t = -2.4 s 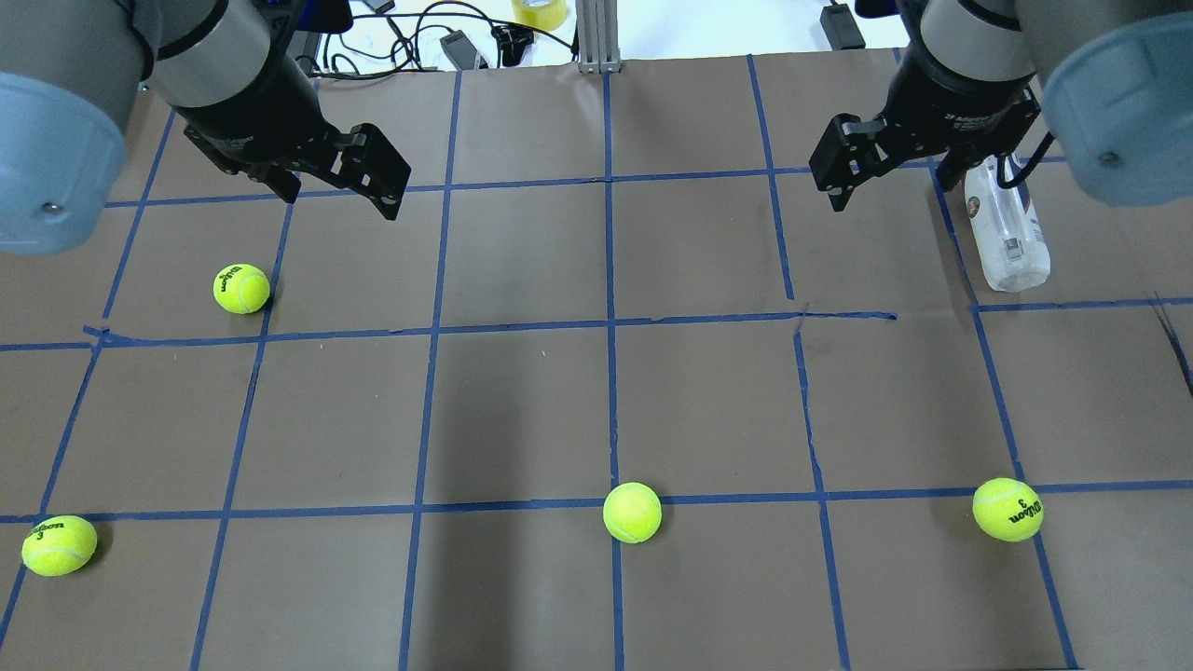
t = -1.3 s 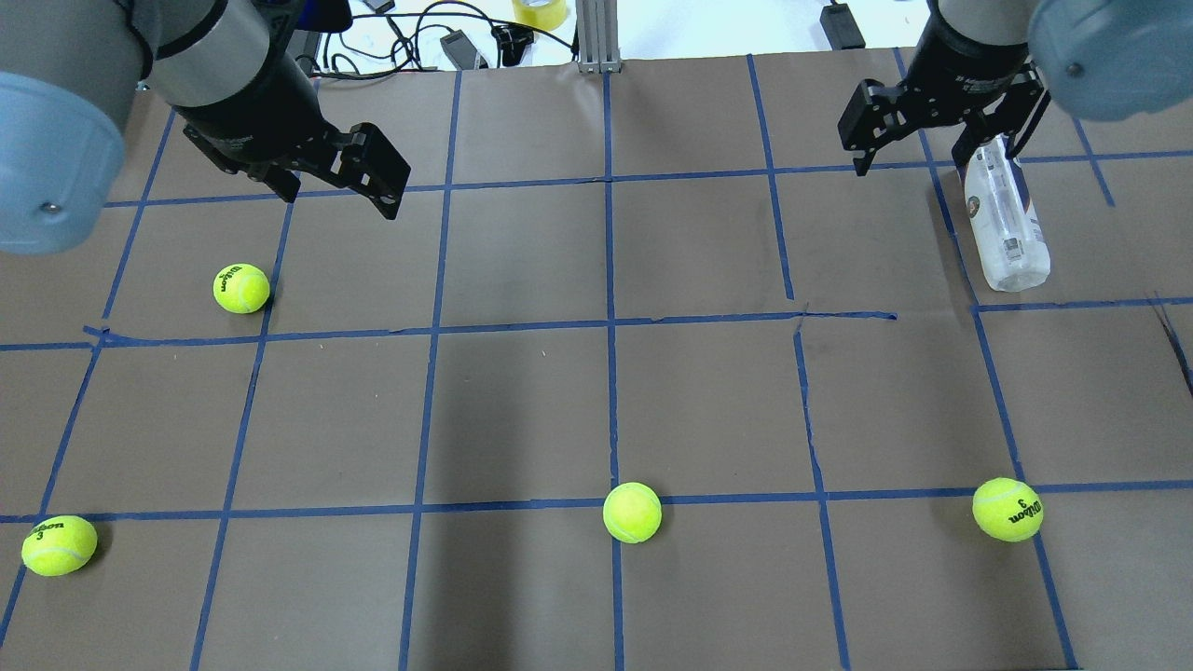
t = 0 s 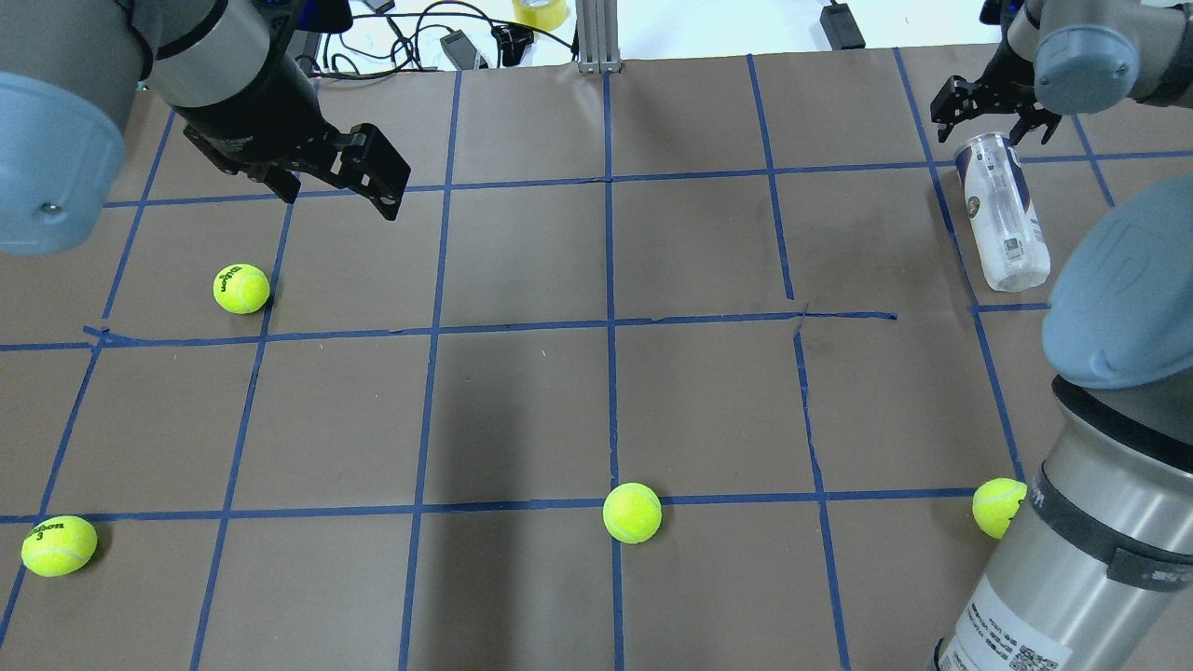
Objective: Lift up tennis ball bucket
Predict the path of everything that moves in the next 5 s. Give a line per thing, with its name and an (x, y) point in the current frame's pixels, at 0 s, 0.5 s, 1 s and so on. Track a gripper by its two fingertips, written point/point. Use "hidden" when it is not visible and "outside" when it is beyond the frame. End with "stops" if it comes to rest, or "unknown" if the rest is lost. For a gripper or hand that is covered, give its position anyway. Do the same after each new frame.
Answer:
white and navy tennis ball can: (1003, 213) (1003, 213) (1018, 213) (1023, 216) (1024, 216) (1026, 218) (1027, 218) (1025, 217) (1023, 216) (966, 202) (881, 198)
robot's right gripper: (946, 134)/(1013, 136) (944, 146)/(1009, 144) (959, 154)/(1024, 150) (962, 165)/(1027, 160) (961, 171)/(1021, 157) (961, 176)/(1013, 153) (967, 177)/(1018, 152) (967, 184)/(1011, 164) (969, 176)/(1011, 161) (915, 158)/(955, 139) (802, 161)/(836, 131)

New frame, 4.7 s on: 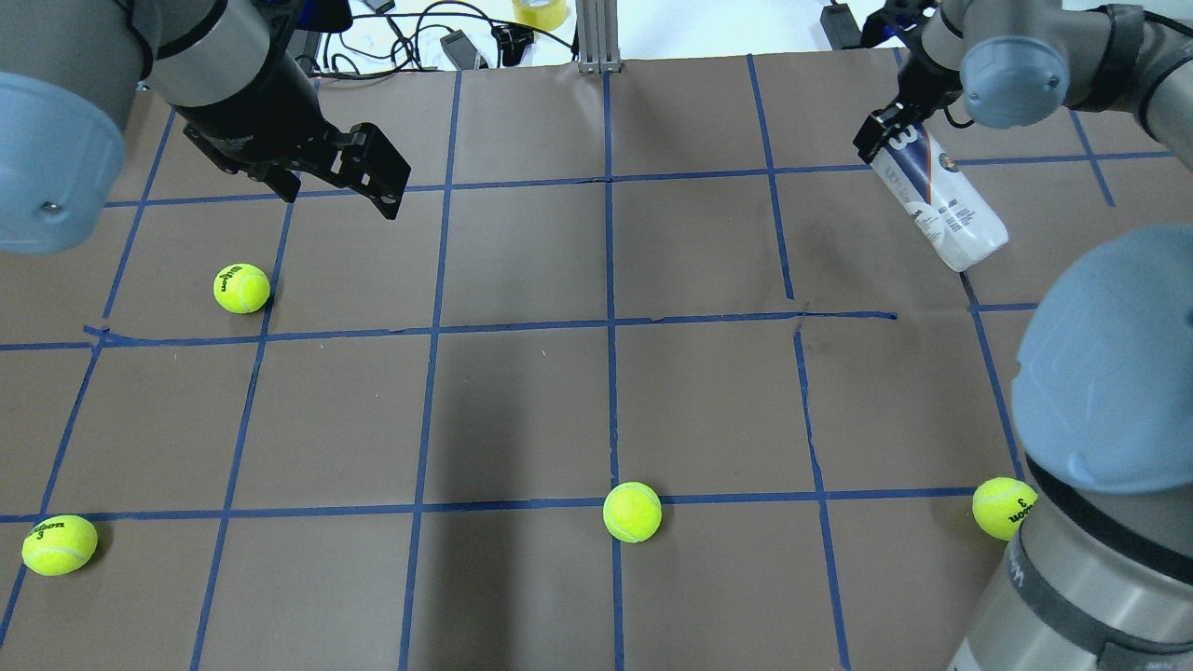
white and navy tennis ball can: (938, 196) (834, 199) (753, 236) (675, 277) (621, 309) (596, 322) (589, 319) (588, 320) (587, 326) (587, 331) (586, 351)
robot's left gripper: (299, 196)/(391, 209) (299, 196)/(391, 209) (299, 196)/(391, 209) (299, 196)/(391, 209) (297, 195)/(389, 209) (297, 195)/(389, 209) (297, 196)/(389, 209) (293, 203)/(384, 216) (336, 243)/(412, 252) (374, 264)/(435, 266) (443, 269)/(493, 259)
robot's right gripper: (869, 157)/(906, 133) (750, 174)/(779, 139) (644, 227)/(659, 182) (594, 291)/(599, 243) (554, 325)/(555, 277) (530, 343)/(530, 296) (530, 342)/(533, 282) (555, 292)/(564, 231) (635, 222)/(655, 158) (729, 184)/(764, 121) (750, 175)/(804, 119)

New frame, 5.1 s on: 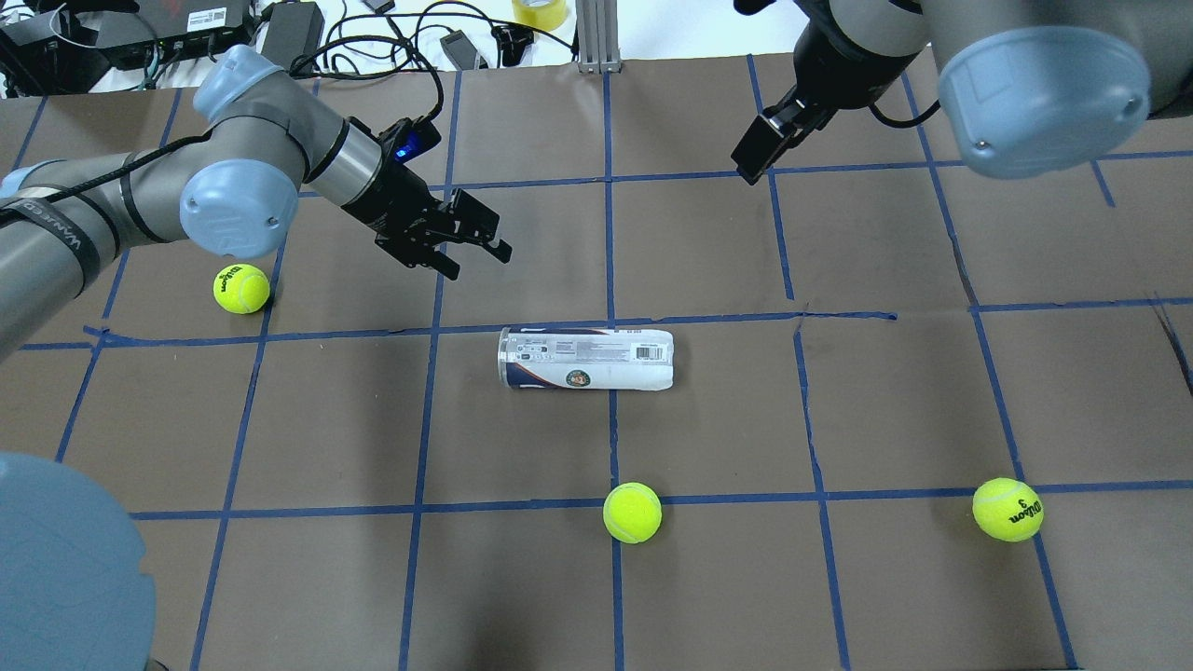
white and navy tennis ball can: (585, 358) (585, 361) (588, 353) (601, 346) (612, 335) (587, 278) (541, 220) (505, 184) (499, 172) stops
robot's left gripper: (457, 273)/(506, 256) (484, 310)/(528, 286) (502, 348)/(543, 324) (537, 334)/(564, 310) (556, 315)/(560, 311) (542, 248)/(545, 246) (527, 186)/(531, 184) (496, 141)/(500, 141) (501, 128)/(504, 130) (505, 144)/(509, 146) (512, 152)/(515, 154)
robot's right gripper: (748, 175)/(810, 125) (773, 192)/(853, 158) (810, 214)/(905, 190) (822, 225)/(922, 207) (803, 229)/(900, 218) stops

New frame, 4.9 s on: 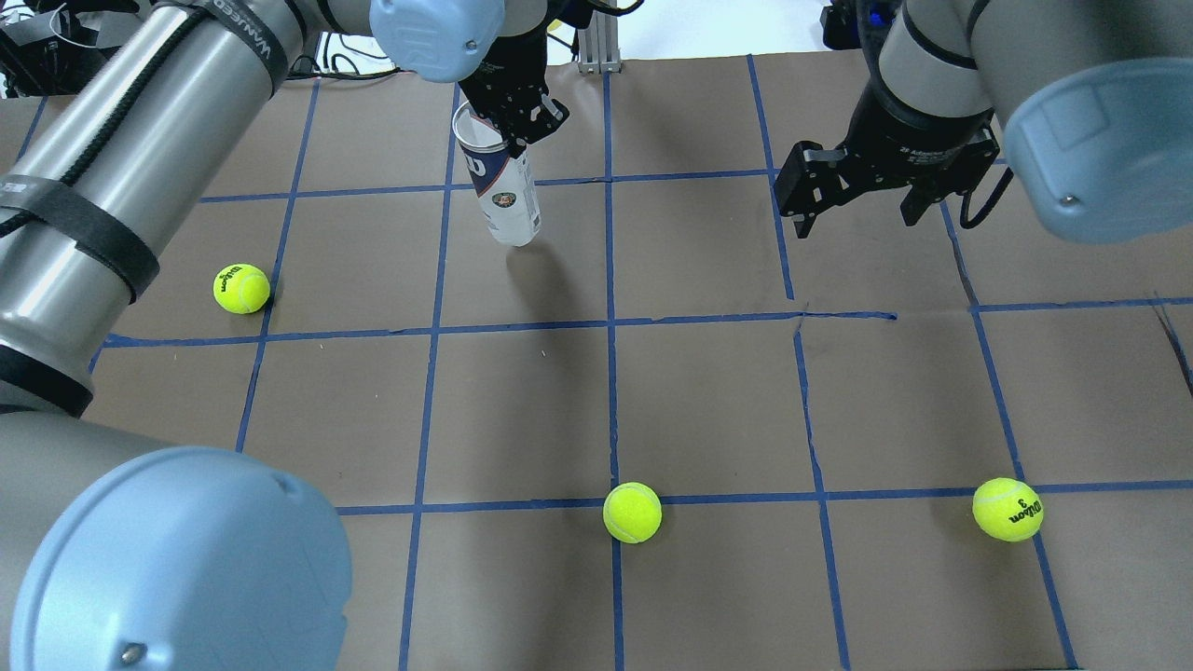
robot's left gripper: (510, 149)/(514, 151) (515, 157)/(518, 159) (510, 157)/(527, 166) (480, 114)/(544, 149) (452, 73)/(527, 113) (417, 112)/(504, 145) (356, 146)/(454, 163) (286, 142)/(389, 147) (290, 200)/(395, 194) (280, 166)/(387, 157) (290, 162)/(393, 154)
robot's right gripper: (803, 228)/(901, 218) (803, 228)/(901, 218) (802, 229)/(900, 217) (803, 228)/(901, 217) (802, 229)/(900, 218) (801, 229)/(899, 218) (801, 228)/(899, 218) (802, 229)/(899, 218) (801, 229)/(899, 218) (803, 227)/(901, 216) (800, 202)/(896, 190)

